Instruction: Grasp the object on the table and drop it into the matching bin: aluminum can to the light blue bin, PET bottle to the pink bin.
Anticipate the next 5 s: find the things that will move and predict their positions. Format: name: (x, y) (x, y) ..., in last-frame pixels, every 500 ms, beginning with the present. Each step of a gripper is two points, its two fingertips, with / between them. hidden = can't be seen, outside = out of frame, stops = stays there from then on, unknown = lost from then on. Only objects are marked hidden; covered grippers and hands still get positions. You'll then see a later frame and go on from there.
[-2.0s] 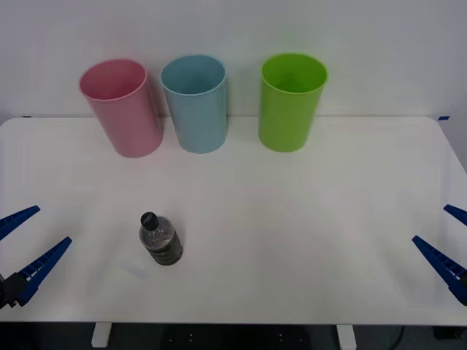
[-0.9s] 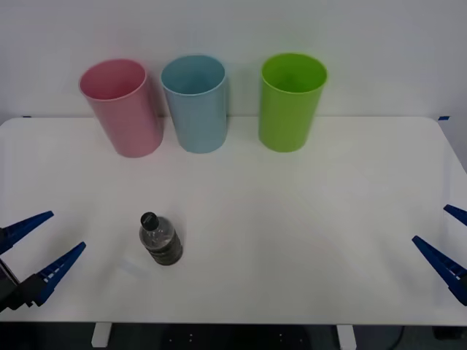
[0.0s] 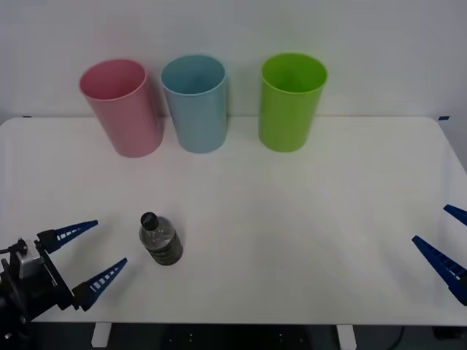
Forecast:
clear plastic bottle with black cap: (161, 240) (161, 240) (161, 240) (161, 240) (161, 240) (158, 238) (150, 227) (122, 198) (87, 158) (54, 115) (63, 65)
robot's left gripper: (122, 257)/(95, 223) (143, 258)/(118, 224) (161, 258)/(136, 224) (176, 250)/(150, 218) (175, 246)/(156, 221) (167, 235)/(162, 229) (158, 224)/(153, 218) (131, 193)/(125, 189) (96, 152)/(90, 151) (62, 108)/(55, 108) (71, 59)/(65, 59)

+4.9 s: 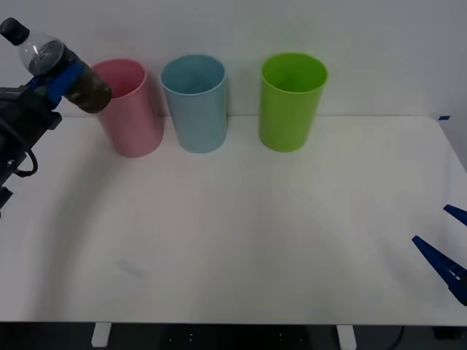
clear plastic bottle with black cap: (61, 69) (81, 41) (89, 36) (96, 32) hidden hidden hidden hidden hidden hidden hidden
robot's left gripper: (68, 63)/(61, 64) (89, 36)/(81, 36) (96, 28)/(88, 27) (102, 26)/(94, 25) (118, 25)/(82, 23) (119, 27)/(83, 28) (106, 40)/(76, 44) (90, 78)/(63, 77) (74, 124)/(48, 116) (70, 185)/(39, 164) (63, 220)/(33, 195)

